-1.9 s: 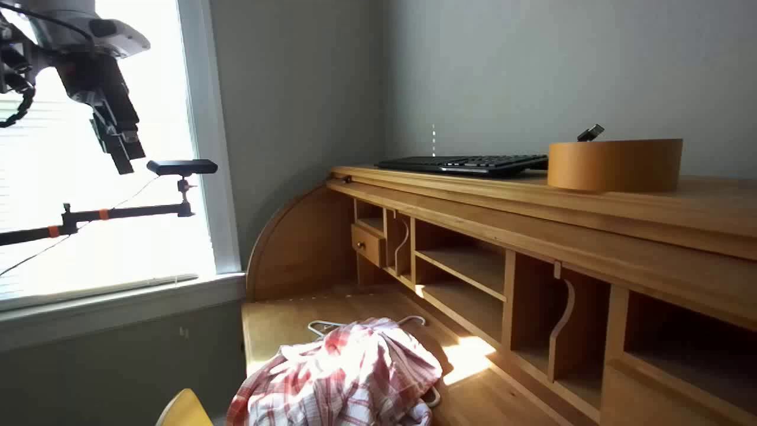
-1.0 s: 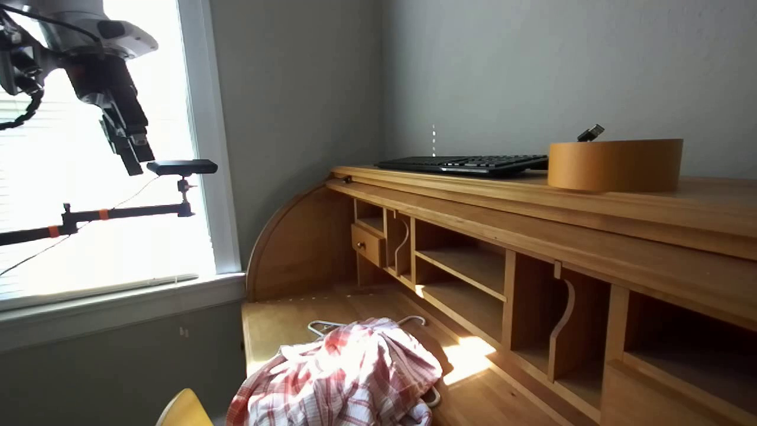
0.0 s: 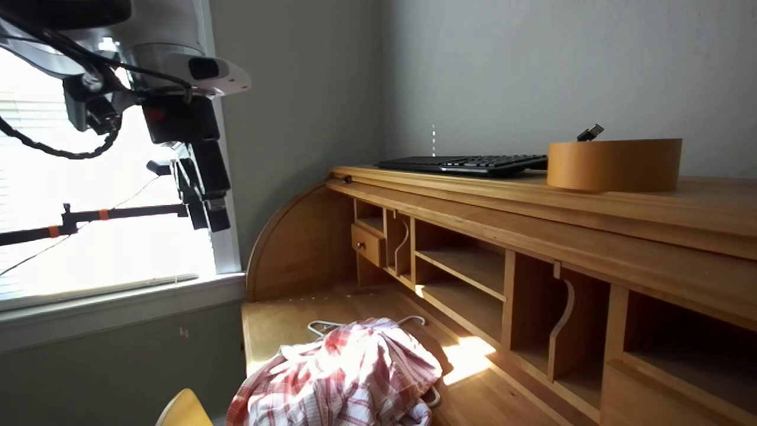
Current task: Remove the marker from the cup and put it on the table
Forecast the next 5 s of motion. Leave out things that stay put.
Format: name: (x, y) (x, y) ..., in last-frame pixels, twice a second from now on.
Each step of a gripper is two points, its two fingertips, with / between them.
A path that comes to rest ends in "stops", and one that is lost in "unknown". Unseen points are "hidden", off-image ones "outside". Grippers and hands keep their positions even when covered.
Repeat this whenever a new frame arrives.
gripper: (221, 230)/(202, 230) (247, 228)/(233, 234) (280, 268)/(262, 265) (299, 355)/(280, 326) (305, 354)/(285, 326) (303, 366)/(281, 333) (339, 407)/(298, 362) outside/(350, 399) outside outside outside

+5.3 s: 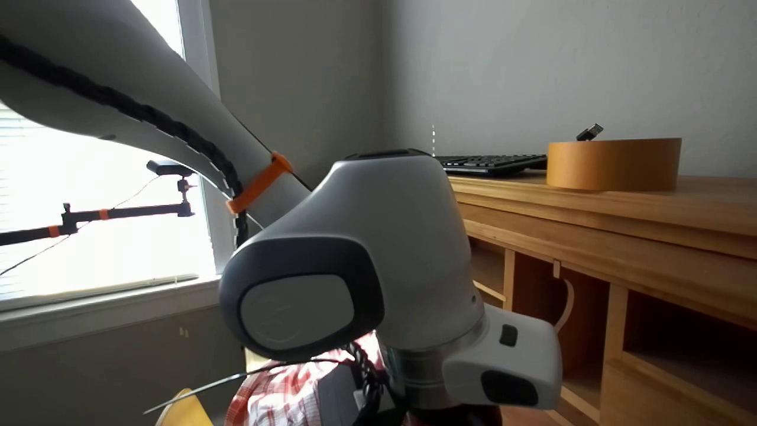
grey marker with black cap: hidden hidden hidden hidden hidden (415, 392) (369, 409) hidden hidden hidden hidden
gripper: outside outside outside outside outside (482, 373)/(475, 367) (390, 369)/(385, 366) outside outside outside outside

